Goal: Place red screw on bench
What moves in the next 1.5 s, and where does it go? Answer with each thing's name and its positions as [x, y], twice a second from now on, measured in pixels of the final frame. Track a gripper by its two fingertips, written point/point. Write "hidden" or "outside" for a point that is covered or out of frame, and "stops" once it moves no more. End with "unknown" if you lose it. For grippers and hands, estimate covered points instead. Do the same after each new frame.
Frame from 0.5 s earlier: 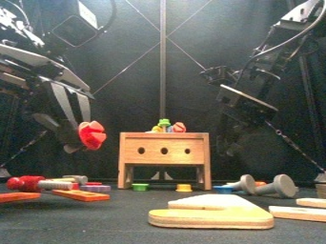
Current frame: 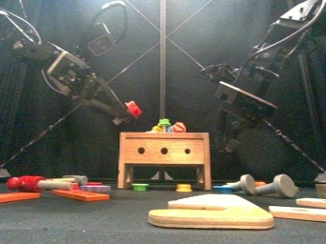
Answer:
red screw: [128, 112] [144, 119] [146, 125] [149, 131]
left gripper: [123, 119]/[130, 115] [139, 123]/[144, 120] [141, 128]/[147, 125] [143, 133]/[150, 130]

